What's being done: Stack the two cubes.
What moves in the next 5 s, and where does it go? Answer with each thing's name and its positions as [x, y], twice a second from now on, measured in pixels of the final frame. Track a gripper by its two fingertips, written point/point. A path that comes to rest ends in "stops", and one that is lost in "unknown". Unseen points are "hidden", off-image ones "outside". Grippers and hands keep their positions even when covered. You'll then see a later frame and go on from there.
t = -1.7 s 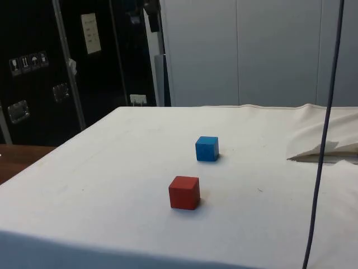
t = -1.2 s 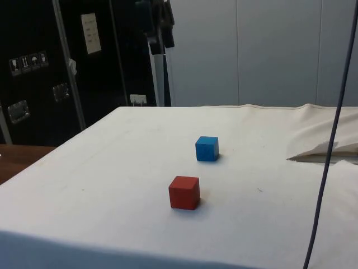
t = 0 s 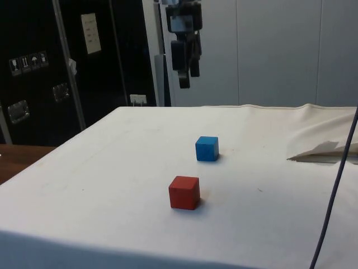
blue cube: [207, 149] [207, 149] [207, 149] [207, 149] [208, 148] [208, 147] [206, 139] [203, 128] [201, 117] [199, 110] [196, 105]
black robot gripper: [185, 87]/[195, 76] [190, 105]/[200, 92] [195, 123]/[205, 109] [199, 138]/[208, 124] [202, 148]/[210, 136] [206, 155]/[211, 145] [204, 146]/[209, 136] [201, 134]/[207, 125] [199, 123]/[205, 114] [196, 116]/[202, 107] [194, 112]/[200, 102]

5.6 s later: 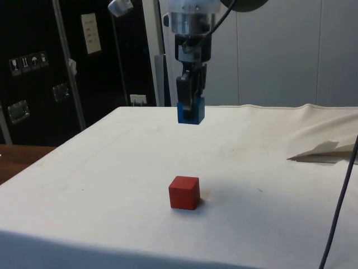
blue cube: [191, 110] [188, 121] [185, 134] [183, 151] [182, 167] [181, 170] stops
black robot gripper: [189, 118]/[195, 108] [185, 129]/[192, 118] [182, 143]/[189, 131] [180, 160]/[187, 147] [178, 176]/[185, 162] [178, 179]/[185, 165] [179, 179]/[186, 166] [180, 181]/[187, 167] [181, 181]/[187, 167] [177, 173]/[188, 158] [173, 164]/[188, 146]

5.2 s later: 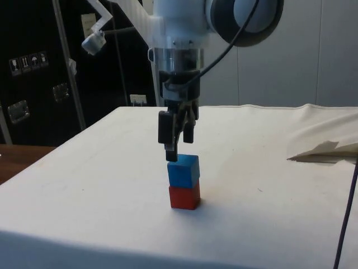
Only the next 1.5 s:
black robot gripper: [172, 160]/[189, 142] [164, 138]/[183, 121] [159, 123]/[180, 108] [156, 113]/[177, 100]

